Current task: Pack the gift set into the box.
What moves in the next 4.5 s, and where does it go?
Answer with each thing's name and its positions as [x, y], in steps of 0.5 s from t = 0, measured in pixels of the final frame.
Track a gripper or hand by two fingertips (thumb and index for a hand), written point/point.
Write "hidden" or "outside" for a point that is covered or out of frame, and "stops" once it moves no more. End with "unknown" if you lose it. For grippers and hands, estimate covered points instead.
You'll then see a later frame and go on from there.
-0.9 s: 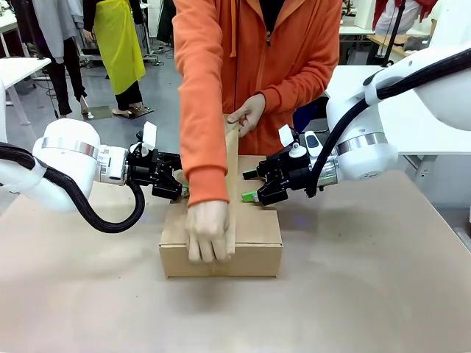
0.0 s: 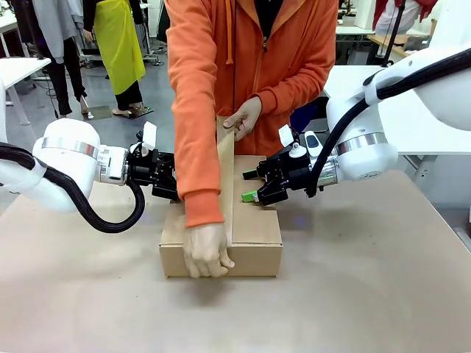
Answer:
brown packing tape strip: [222, 199] [222, 199] [222, 198] [222, 198] [222, 200] [222, 207] [222, 211] stops
hand on the left: [233, 265]/[222, 274] [237, 238]/[225, 257] [242, 211]/[228, 241] [246, 185]/[231, 225] [245, 156]/[232, 193] [244, 136]/[233, 170] [239, 136]/[234, 157] [232, 135]/[224, 151] outside outside
hand on the right: [224, 125]/[234, 139] [224, 126]/[234, 139] [224, 126]/[234, 139] [224, 126]/[234, 140] [224, 124]/[233, 140] [231, 135]/[236, 150] [230, 142]/[237, 153] [244, 149]/[253, 156] [261, 157]/[269, 164] [264, 161]/[270, 169]
robot's left gripper: [197, 191]/[196, 168] [197, 191]/[196, 168] [197, 191]/[196, 168] [197, 191]/[196, 168] [197, 192]/[196, 169] [197, 192]/[196, 169] [197, 191]/[196, 169] [197, 191]/[196, 169] [197, 191]/[196, 169] [176, 165]/[177, 139]
robot's right gripper: [244, 178]/[243, 197] [244, 178]/[243, 197] [244, 178]/[243, 197] [244, 178]/[243, 197] [244, 178]/[243, 197] [244, 178]/[243, 197] [244, 178]/[243, 197] [244, 178]/[243, 197] [244, 178]/[243, 197] [259, 156]/[261, 175]

